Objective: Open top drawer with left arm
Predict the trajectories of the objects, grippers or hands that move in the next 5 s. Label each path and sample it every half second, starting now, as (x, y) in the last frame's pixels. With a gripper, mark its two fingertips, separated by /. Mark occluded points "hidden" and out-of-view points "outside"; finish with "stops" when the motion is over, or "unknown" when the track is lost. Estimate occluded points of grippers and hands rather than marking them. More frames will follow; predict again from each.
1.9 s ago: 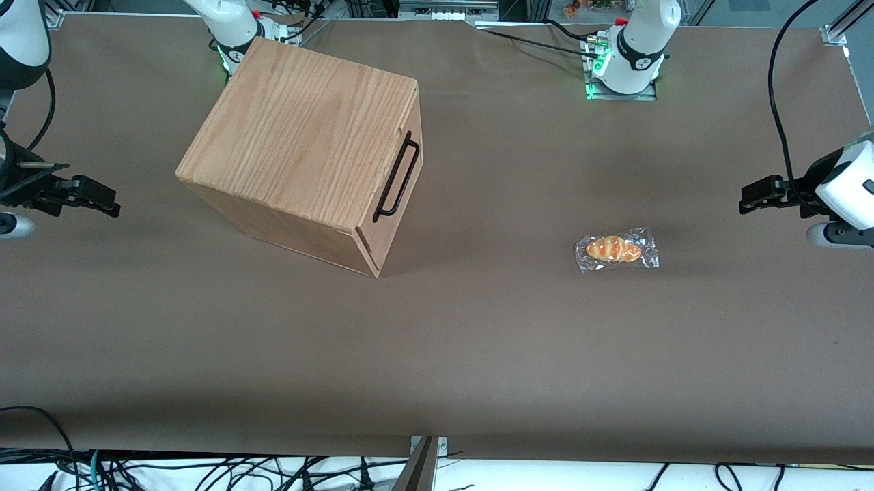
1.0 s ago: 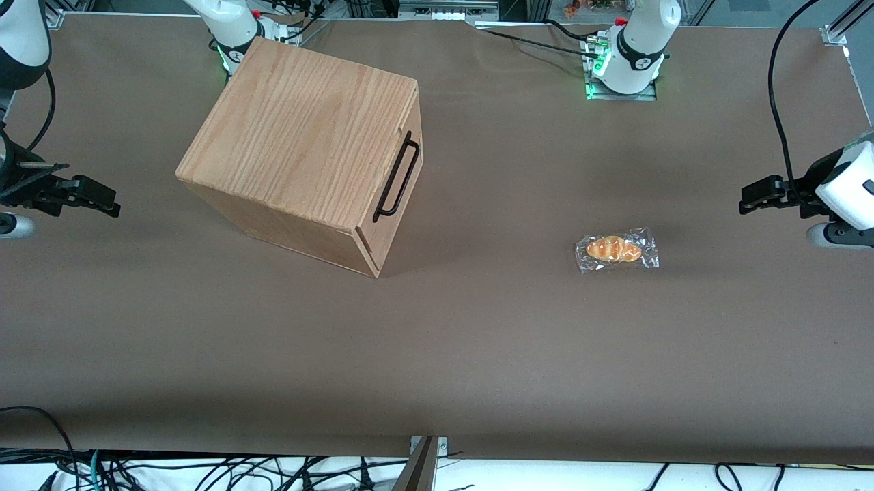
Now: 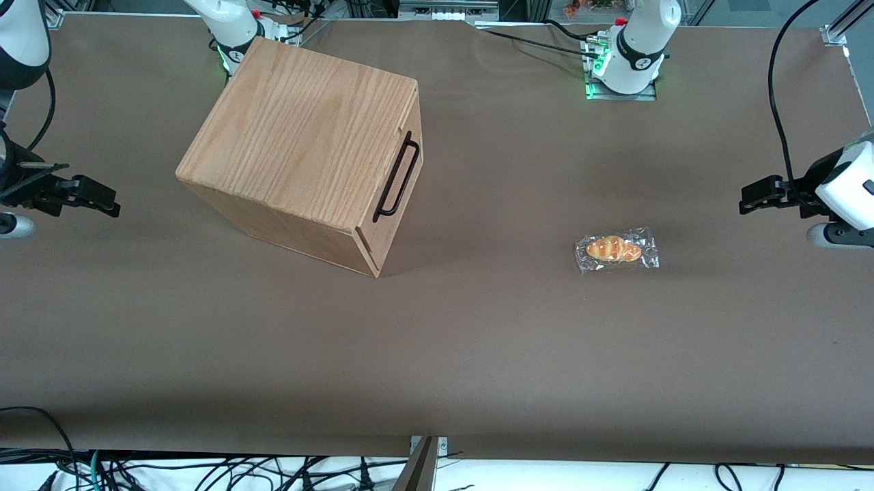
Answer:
gripper: (744, 208)/(801, 211) (728, 207)/(783, 211) (680, 201)/(734, 209) (611, 188)/(661, 197) (559, 174)/(609, 181) (525, 166)/(575, 172) (488, 158)/(536, 162) (449, 156)/(497, 159) (424, 170)/(471, 171) (408, 178)/(453, 178) (400, 186)/(444, 187)

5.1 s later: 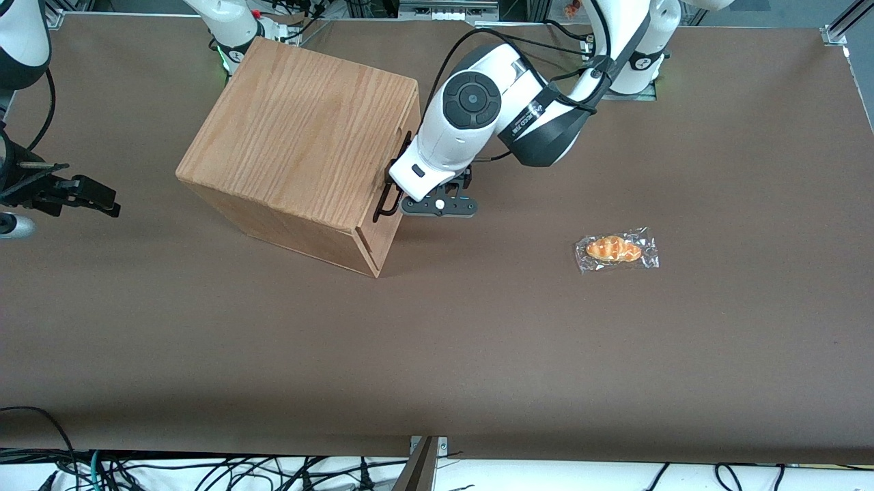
wooden top drawer with black handle: (325, 151) (325, 151) (325, 151) (325, 151) (325, 151) (325, 151) (326, 152) (331, 154) (344, 157) (355, 161) (368, 165)
gripper: (399, 186)/(443, 188) (399, 185)/(442, 189) (397, 184)/(440, 189) (394, 184)/(436, 190) (394, 185)/(435, 192) (394, 188)/(436, 195) (397, 192)/(438, 198) (402, 197)/(444, 204) (413, 207)/(454, 213) (421, 212)/(463, 219) (435, 216)/(476, 222)

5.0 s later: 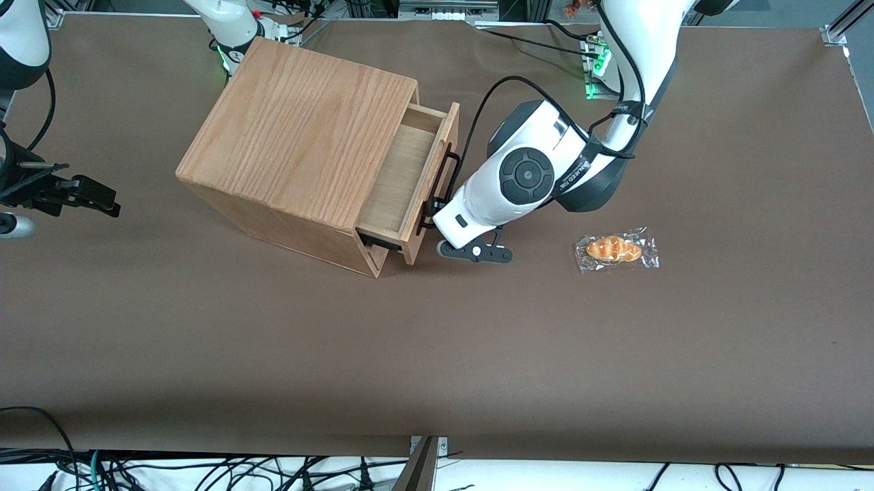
gripper: (435, 216)/(476, 222) (447, 219)/(489, 226) (449, 219)/(491, 227) (464, 213)/(508, 220) (506, 213)/(552, 217) (585, 226)/(635, 223) (663, 239)/(715, 233) (703, 245)/(756, 236) (734, 245)/(787, 238) (735, 239)/(789, 233) (718, 223)/(772, 220)

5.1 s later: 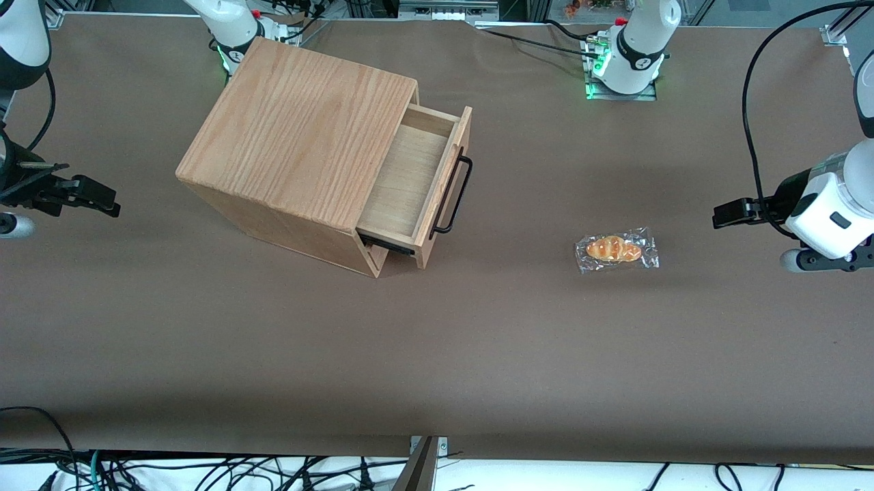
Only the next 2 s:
gripper: (717, 222)/(771, 219) (720, 224)/(774, 221) (735, 224)/(789, 219) (743, 213)/(799, 208) (740, 212)/(796, 209)

